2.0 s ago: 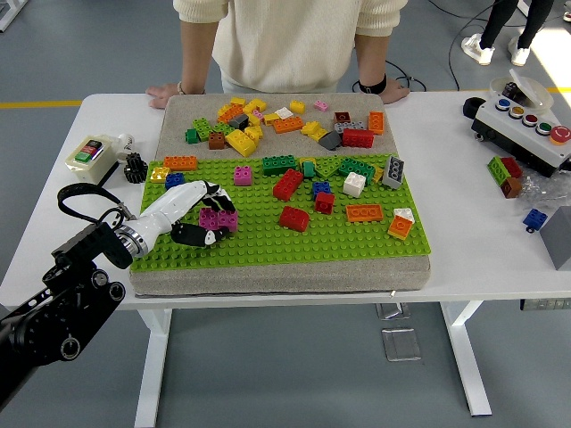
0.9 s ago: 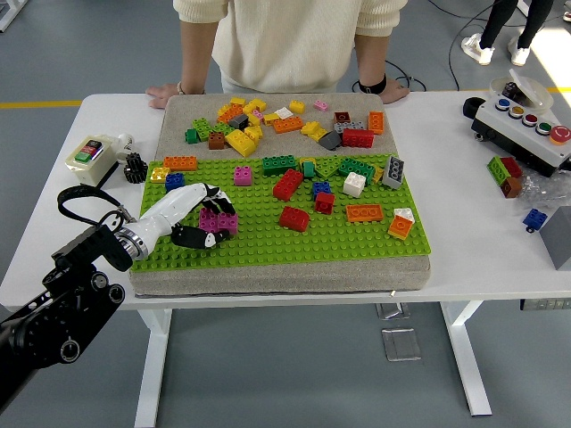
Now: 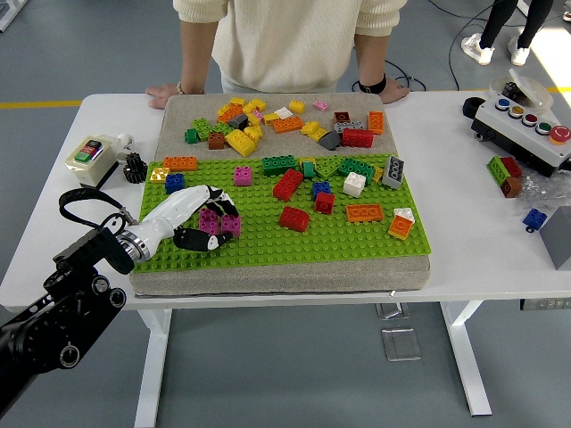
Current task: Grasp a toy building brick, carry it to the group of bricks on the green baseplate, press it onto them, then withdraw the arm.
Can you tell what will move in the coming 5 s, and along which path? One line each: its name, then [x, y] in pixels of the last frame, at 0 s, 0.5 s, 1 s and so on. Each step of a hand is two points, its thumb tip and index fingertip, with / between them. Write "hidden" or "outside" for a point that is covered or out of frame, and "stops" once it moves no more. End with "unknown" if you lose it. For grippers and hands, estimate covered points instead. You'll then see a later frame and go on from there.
white and black robot hand: [232, 235]/[238, 216] [232, 235]/[238, 216] [231, 235]/[238, 216] [232, 235]/[238, 216] [232, 236]/[238, 216] [232, 238]/[238, 218] [232, 240]/[240, 216] [233, 243]/[243, 211] [233, 247]/[245, 207] [232, 245]/[244, 202] [228, 240]/[239, 195]

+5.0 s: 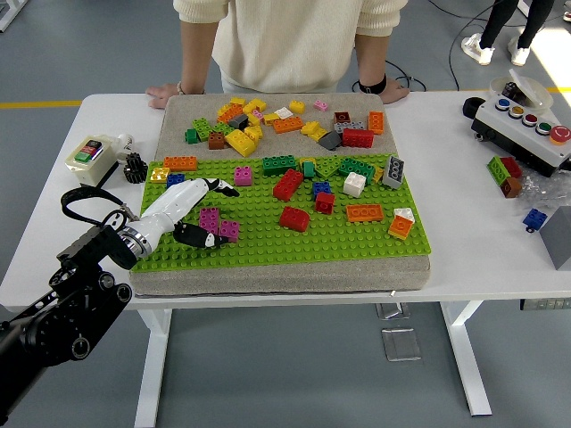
white and black robot hand: [228, 240]/[239, 195] [234, 240]/[246, 195] [239, 239]/[251, 194] [251, 240]/[254, 202] [267, 241]/[256, 218] [269, 236]/[257, 220] [263, 239]/[250, 221] [257, 241]/[243, 222] [258, 233]/[246, 215] [250, 230]/[238, 212] [246, 235]/[233, 218]

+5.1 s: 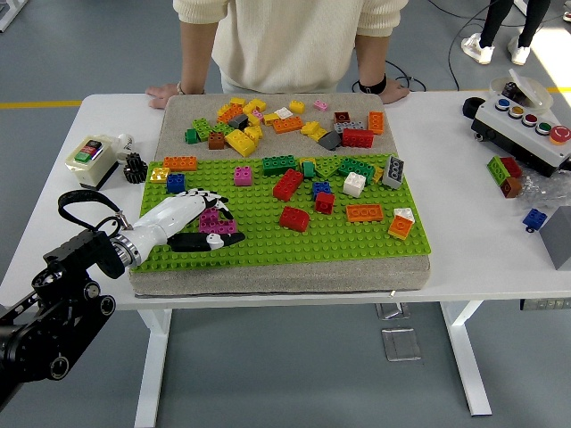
pink square brick: [243, 176] [243, 176] [243, 176] [243, 176] [243, 176] [243, 176] [239, 177] [234, 195] stops
white and black robot hand: [245, 236]/[232, 219] [243, 241]/[228, 226] [244, 246]/[229, 229] [244, 242]/[230, 225] [245, 203]/[234, 187] [249, 209]/[244, 160] [231, 199]/[231, 144] [217, 186]/[222, 129] [215, 171]/[222, 136] [218, 175]/[225, 138] [226, 197]/[233, 139]
human hand on the right: [393, 83]/[409, 90] [393, 83]/[409, 90] [393, 83]/[409, 90] [393, 83]/[409, 90] [393, 83]/[409, 90] [257, 140]/[269, 156] [238, 168]/[239, 182] [239, 177]/[238, 190] [400, 75]/[414, 77] [394, 85]/[410, 91] [394, 85]/[410, 91]

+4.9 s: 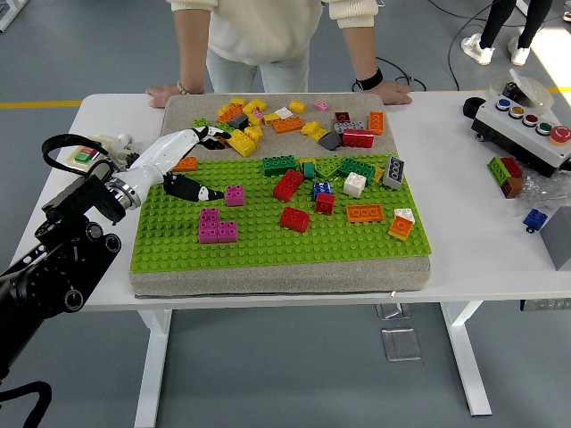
white and black robot hand: [225, 195]/[231, 136] [232, 204]/[239, 151] [237, 211]/[242, 164] [238, 213]/[241, 175] [238, 211]/[241, 180] [240, 213]/[243, 183] [239, 206]/[242, 178] [234, 201]/[238, 174] [232, 204]/[238, 174] [236, 210]/[240, 174] [239, 215]/[242, 175]
human hand on the right: [394, 85]/[410, 91] [394, 85]/[410, 91] [394, 85]/[410, 91] [394, 85]/[410, 91] [394, 85]/[410, 91] [383, 91]/[396, 103] [295, 145]/[302, 164] [240, 183]/[243, 200] [238, 189]/[240, 205] [327, 134]/[341, 149] [397, 89]/[418, 98]

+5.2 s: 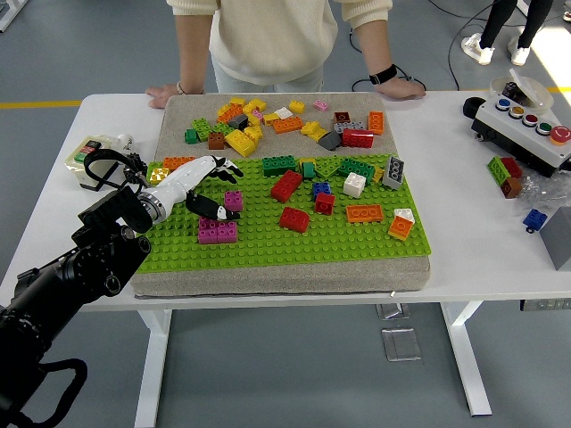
white and black robot hand: [240, 216]/[243, 176] [239, 216]/[241, 185] [240, 215]/[241, 186] [238, 213]/[241, 186] [236, 210]/[241, 186] [235, 207]/[242, 186] [235, 204]/[242, 183] [233, 199]/[238, 179] [235, 203]/[241, 182] [233, 209]/[238, 188] [230, 213]/[235, 193]

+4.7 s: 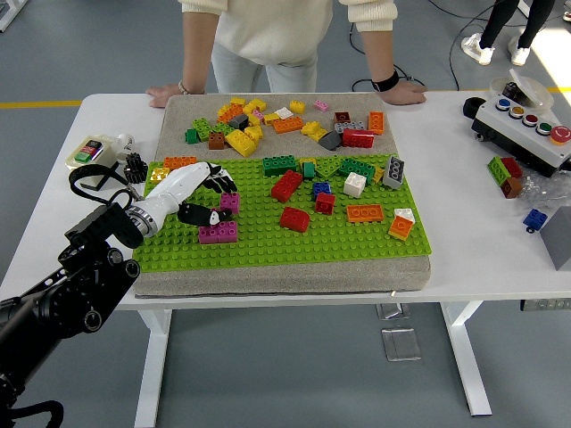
pink square brick: [229, 203] [227, 207] [227, 209] [228, 210] [229, 210] [228, 209] [228, 212] stops
white and black robot hand: [231, 211]/[236, 191] [229, 215]/[235, 194] [228, 218]/[234, 196] [230, 219]/[235, 197] [231, 219]/[236, 198] [229, 218]/[234, 197] [229, 220]/[234, 199] [229, 220]/[233, 198] [231, 218]/[236, 193] [245, 222]/[240, 197] [251, 224]/[239, 202]

